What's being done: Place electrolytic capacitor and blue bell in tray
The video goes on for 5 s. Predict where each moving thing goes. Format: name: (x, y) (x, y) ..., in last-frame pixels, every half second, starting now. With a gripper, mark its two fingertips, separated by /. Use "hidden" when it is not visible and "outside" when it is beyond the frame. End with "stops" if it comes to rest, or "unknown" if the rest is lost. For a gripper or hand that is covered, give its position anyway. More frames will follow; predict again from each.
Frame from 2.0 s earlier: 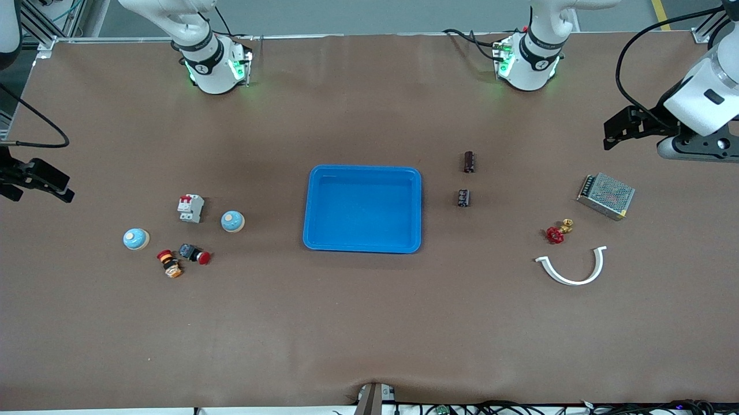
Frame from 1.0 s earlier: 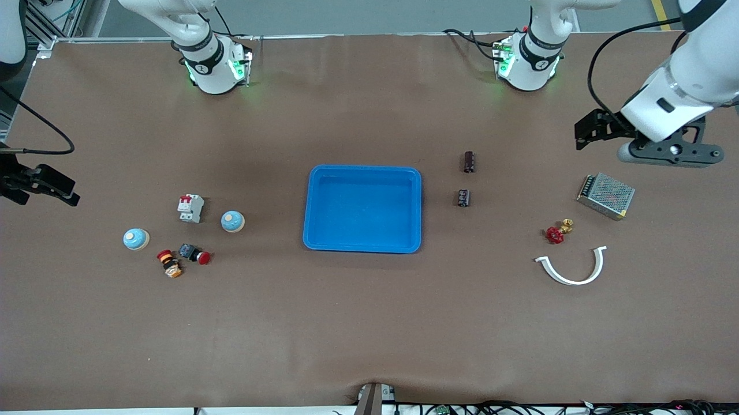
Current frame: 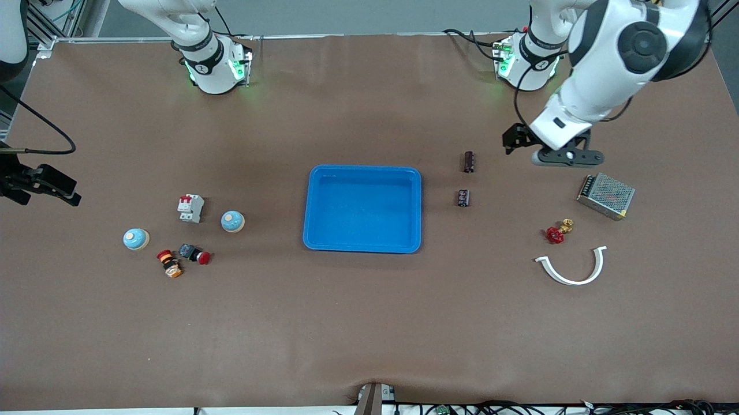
robot's left gripper: (509, 152)/(546, 154) (472, 149)/(506, 150) (462, 148)/(493, 150) (457, 153)/(486, 155) (453, 154)/(481, 156) (451, 155)/(478, 157) (456, 157)/(484, 161) (459, 158)/(486, 162) (460, 158)/(484, 161) (466, 160)/(475, 161) (464, 161)/(472, 160)
robot's right gripper: (31, 201)/(77, 202) (52, 207)/(96, 207) (54, 217)/(99, 214) (75, 225)/(119, 221) (144, 225)/(182, 219) (176, 224)/(209, 219) (197, 222)/(229, 218) (202, 220)/(233, 217) (210, 220)/(240, 216) stops

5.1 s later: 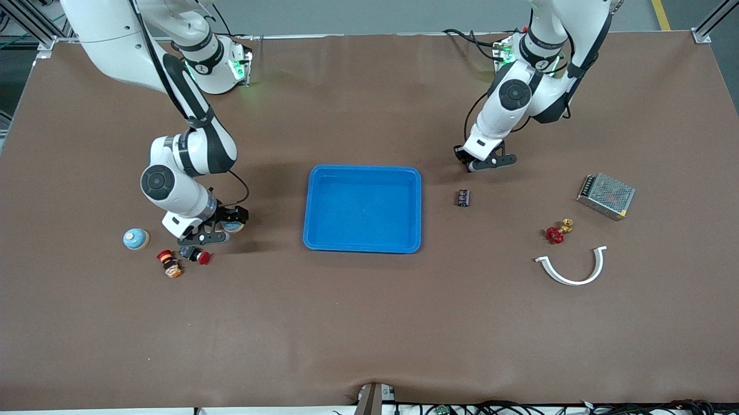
blue bell: (233, 221) (233, 221) (233, 221) (233, 221) (233, 221) (233, 221) (241, 219) (278, 206) (311, 190) (325, 184) (333, 186)
dark brown electrolytic capacitor: (469, 161) (463, 167) (451, 170) (434, 176) (425, 186) (412, 194) (403, 197) (397, 196) (391, 195) (388, 197) (386, 198)
robot's left gripper: (464, 161)/(473, 159) (457, 166)/(465, 162) (444, 170)/(449, 164) (425, 179)/(428, 171) (421, 191)/(421, 182) (407, 200)/(407, 190) (400, 199)/(399, 190) (395, 199)/(394, 190) (389, 197)/(388, 188) (386, 199)/(386, 191) (383, 202)/(383, 193)
robot's right gripper: (214, 224)/(243, 221) (215, 224)/(244, 221) (216, 223)/(244, 220) (216, 223)/(245, 220) (220, 224)/(243, 221) (221, 224)/(242, 222) (226, 220)/(247, 221) (270, 203)/(292, 207) (300, 187)/(321, 190) (313, 183)/(334, 186) (323, 184)/(344, 186)

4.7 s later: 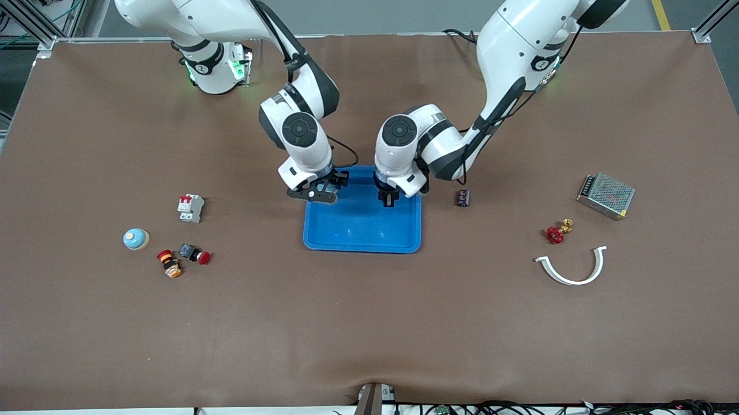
robot's left gripper: (386, 200)/(385, 191) (383, 203)/(383, 194) (383, 203)/(383, 194) (383, 203)/(383, 194) (383, 204)/(383, 191) (384, 211)/(385, 185) (387, 214)/(388, 187) (396, 221)/(400, 193) (410, 232)/(420, 203) (417, 235)/(436, 210) (423, 230)/(453, 217)
robot's right gripper: (318, 183)/(339, 186) (324, 184)/(345, 186) (325, 187)/(346, 189) (322, 185)/(350, 188) (287, 180)/(319, 178) (227, 179)/(261, 172) (141, 191)/(178, 179) (120, 210)/(154, 196) (118, 226)/(149, 211) (118, 235)/(147, 219) (117, 240)/(147, 224)

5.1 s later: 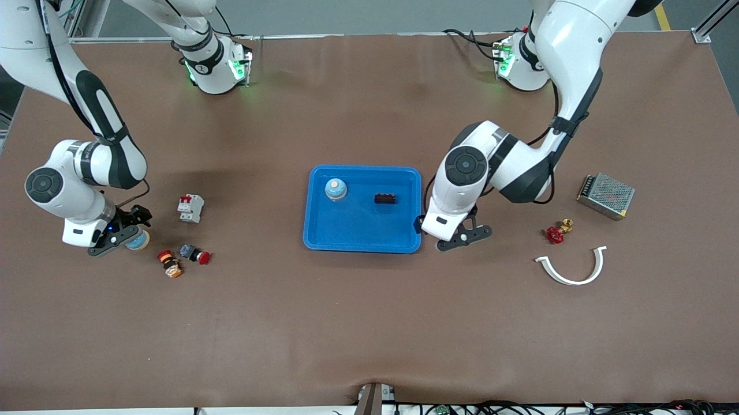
blue bell: (136, 239) (136, 239) (136, 239) (136, 239) (138, 238) (146, 236) (163, 233) (196, 222) (263, 206) (314, 203) (332, 206)
robot's left gripper: (427, 231)/(458, 221) (435, 222)/(467, 219) (438, 201)/(468, 202) (445, 194)/(475, 196) (454, 193)/(483, 196) (453, 193)/(482, 195) (450, 193)/(479, 196) (455, 195)/(476, 197) (460, 197)/(470, 197) (464, 198)/(474, 197) (455, 208)/(463, 202)
robot's right gripper: (117, 241)/(146, 225) (122, 244)/(151, 229) (121, 244)/(149, 229) (125, 244)/(148, 231) (127, 243)/(147, 233) (135, 236)/(153, 228) (154, 233)/(173, 228) (185, 219)/(207, 217) (253, 198)/(276, 202) (303, 196)/(324, 202) (325, 199)/(345, 204)

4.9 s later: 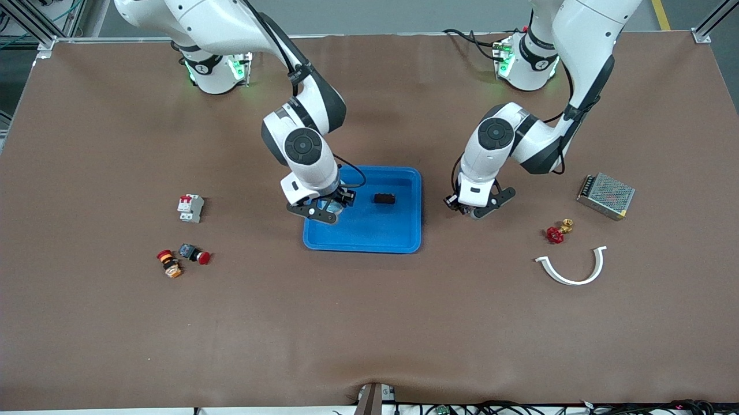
black electrolytic capacitor: (461, 205) (454, 208) (444, 216) (426, 222) (402, 226) (392, 228) (386, 226) stops
robot's left gripper: (456, 207)/(464, 202) (449, 210)/(456, 203) (441, 223)/(444, 214) (421, 228)/(423, 218) (399, 230)/(399, 220) (390, 232)/(390, 222) (383, 229)/(383, 219) (382, 227)/(382, 218) (382, 229)/(383, 217) (385, 238)/(386, 210) (392, 242)/(395, 213)
robot's right gripper: (324, 198)/(345, 203) (325, 202)/(345, 208) (324, 207)/(344, 213) (323, 209)/(342, 215) (323, 210)/(342, 216) (323, 210)/(342, 216) (319, 209)/(345, 217) (312, 205)/(341, 214) (266, 185)/(300, 187) (182, 165)/(220, 159) (72, 181)/(114, 176)

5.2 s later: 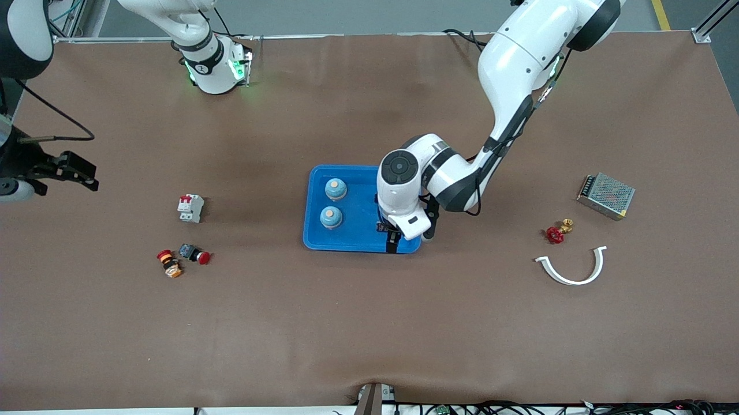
robot's left gripper: (394, 246)/(400, 217) (403, 250)/(415, 222) (419, 259)/(434, 231) (444, 266)/(466, 241) (471, 268)/(500, 249) (516, 271)/(552, 257) (559, 273)/(597, 264) (573, 272)/(613, 265) (599, 238)/(643, 235) (635, 192)/(683, 192) (631, 163)/(681, 164)
robot's right gripper: (49, 192)/(96, 188) (54, 196)/(101, 192) (55, 186)/(101, 185) (62, 178)/(105, 177) (63, 176)/(106, 176) (60, 179)/(103, 179) (52, 176)/(96, 178) (54, 163)/(97, 164) (56, 154)/(99, 156) (54, 151)/(96, 156) (45, 150)/(88, 155)

